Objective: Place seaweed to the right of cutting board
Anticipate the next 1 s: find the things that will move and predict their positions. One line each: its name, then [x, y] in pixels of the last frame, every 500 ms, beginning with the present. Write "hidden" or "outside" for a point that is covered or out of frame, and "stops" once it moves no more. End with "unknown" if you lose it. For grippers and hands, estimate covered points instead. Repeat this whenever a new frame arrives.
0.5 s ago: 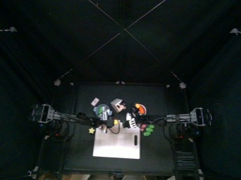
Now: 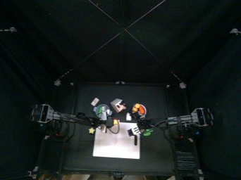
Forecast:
robot's right gripper: [133, 134] [145, 142] [146, 141]

